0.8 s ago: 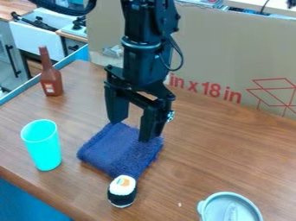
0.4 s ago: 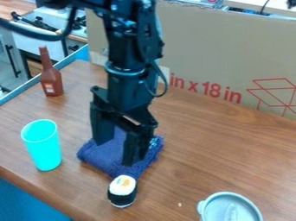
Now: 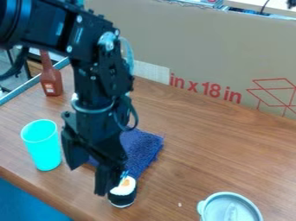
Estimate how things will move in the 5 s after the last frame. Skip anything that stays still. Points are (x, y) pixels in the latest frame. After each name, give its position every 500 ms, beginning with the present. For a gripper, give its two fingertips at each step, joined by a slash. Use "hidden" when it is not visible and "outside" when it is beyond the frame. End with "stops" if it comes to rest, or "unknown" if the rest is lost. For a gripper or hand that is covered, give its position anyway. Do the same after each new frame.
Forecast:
toy sushi roll: (122, 191) (122, 191) (122, 191) (120, 189) (103, 170) (64, 124) (26, 78) (13, 98) (14, 112) (17, 122) (17, 122)
black robot gripper: (76, 168)/(101, 194) (93, 178)/(119, 201) (102, 186)/(126, 207) (105, 191)/(125, 206) (92, 176)/(109, 186) (53, 131)/(72, 139) (15, 86)/(34, 91) (2, 106)/(20, 110) (0, 121)/(22, 123) (0, 128)/(28, 128) (1, 118)/(31, 119)

